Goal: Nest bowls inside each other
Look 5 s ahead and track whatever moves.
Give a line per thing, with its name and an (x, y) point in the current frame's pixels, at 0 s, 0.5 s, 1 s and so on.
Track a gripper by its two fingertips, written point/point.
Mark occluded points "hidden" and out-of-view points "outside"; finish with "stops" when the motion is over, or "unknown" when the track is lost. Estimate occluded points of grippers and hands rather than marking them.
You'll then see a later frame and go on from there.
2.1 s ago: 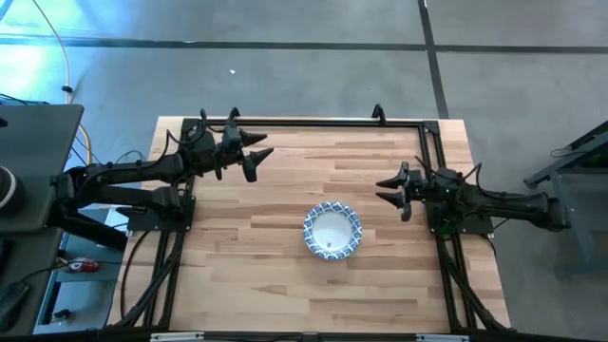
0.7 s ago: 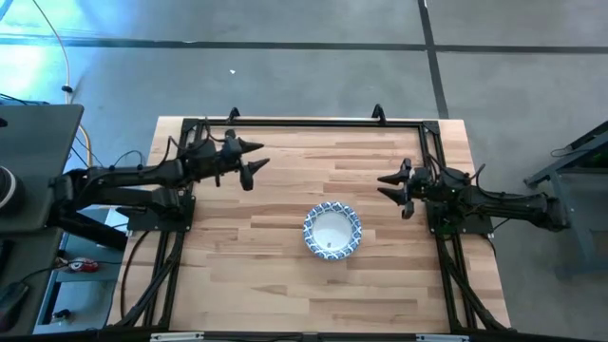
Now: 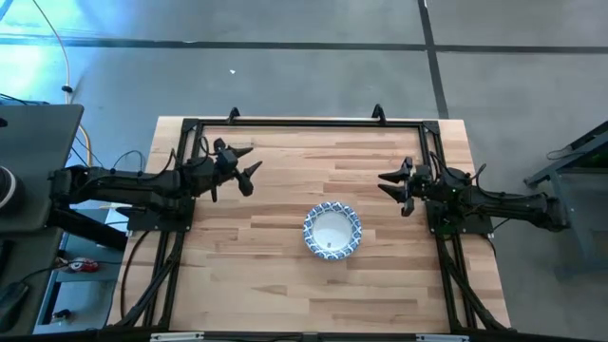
robot's left gripper: (254, 149)/(262, 161) (256, 162)/(262, 176) (251, 167)/(255, 181) (248, 170)/(252, 183) (244, 166)/(250, 178) (248, 178)/(252, 191) (247, 187)/(250, 199) (250, 189)/(251, 202) (246, 185)/(244, 199) stops
robot's right gripper: (378, 185)/(378, 177) (377, 185)/(378, 177) (378, 184)/(378, 177) (379, 183)/(379, 175) (378, 183)/(378, 176) (377, 186)/(377, 178) (377, 191)/(376, 183) (384, 199)/(381, 190) (389, 203)/(385, 194) (385, 205)/(381, 196) (381, 197)/(379, 190)

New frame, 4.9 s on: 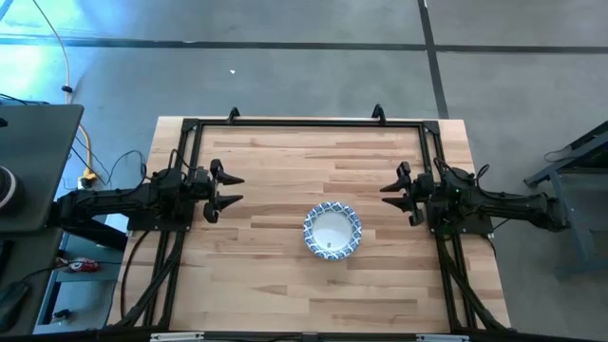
robot's right gripper: (381, 199)/(380, 191) (380, 194)/(379, 187) (380, 194)/(379, 187) (379, 196)/(378, 188) (379, 186)/(379, 179) (378, 185)/(378, 177) (378, 188)/(378, 180) (378, 197)/(377, 190) stops

